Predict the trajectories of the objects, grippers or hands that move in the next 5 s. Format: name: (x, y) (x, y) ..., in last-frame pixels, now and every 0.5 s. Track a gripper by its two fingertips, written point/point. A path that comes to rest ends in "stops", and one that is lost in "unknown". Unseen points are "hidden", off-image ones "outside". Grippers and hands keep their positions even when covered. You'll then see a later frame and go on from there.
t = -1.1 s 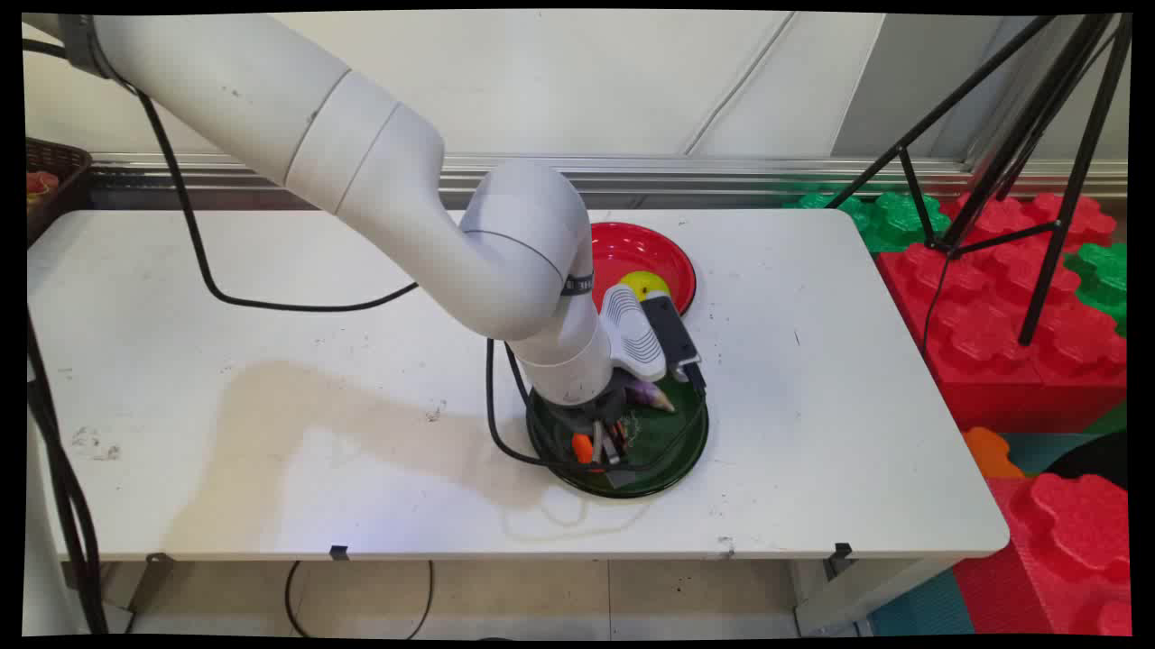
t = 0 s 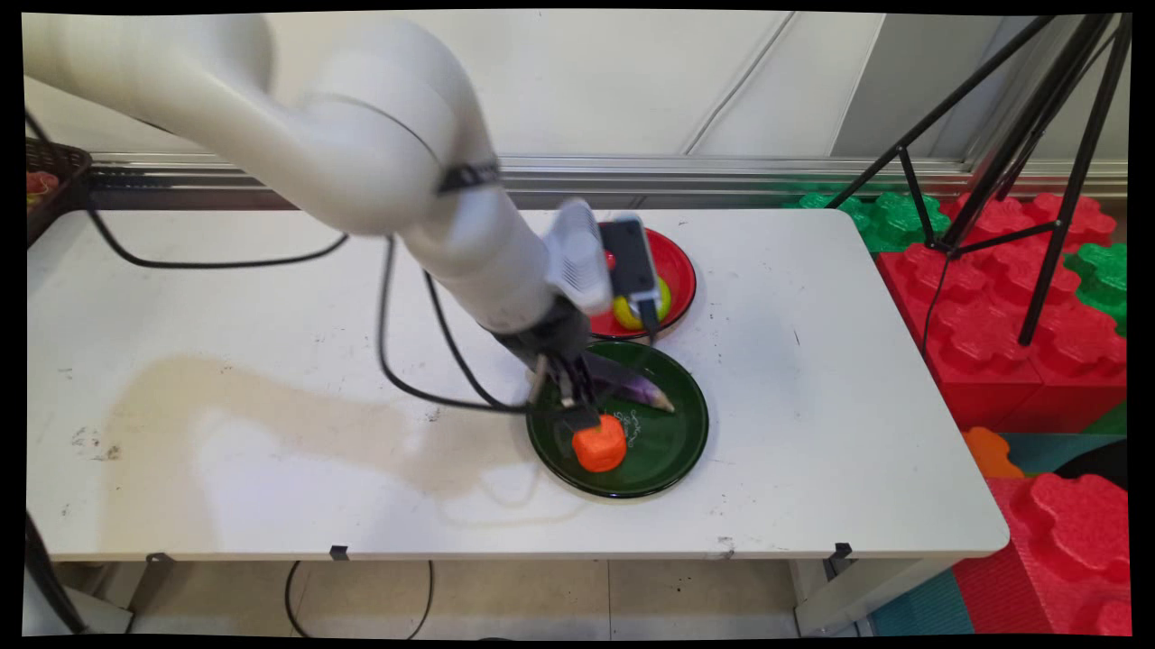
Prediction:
purple eggplant: (599, 373) (599, 373) (599, 373) (599, 373) (599, 373) (599, 373) (598, 375) (596, 381) (596, 352) (597, 293) (588, 193)
black robot gripper: (585, 427)/(579, 373) (541, 389)/(536, 324) (497, 351)/(494, 274) (501, 336)/(499, 258) (536, 358)/(538, 287) (549, 383)/(553, 320) (554, 392)/(558, 340) (555, 389)/(560, 353) (558, 360)/(563, 330) (562, 308)/(566, 277) (563, 213)/(563, 182)

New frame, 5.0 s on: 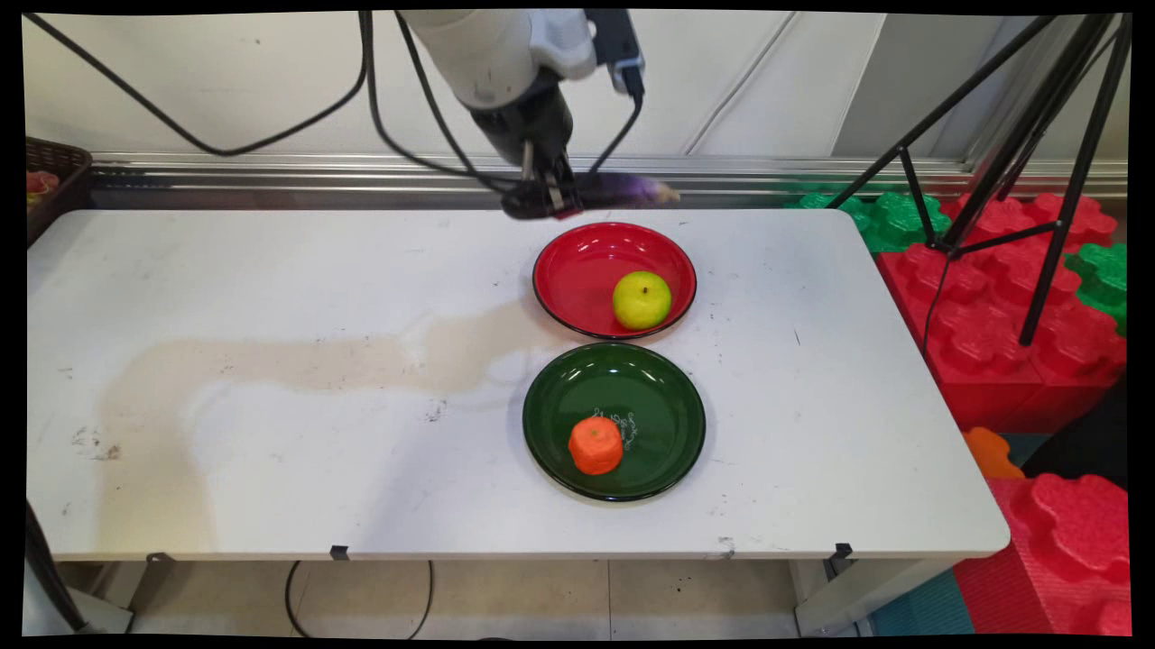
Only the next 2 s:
purple eggplant: (588, 193) (578, 175) (581, 191) (585, 218) (588, 238)
black robot gripper: (563, 213)/(563, 182) (566, 195)/(560, 166) (579, 206)/(568, 180) (585, 232)/(576, 207) (587, 249)/(577, 225)

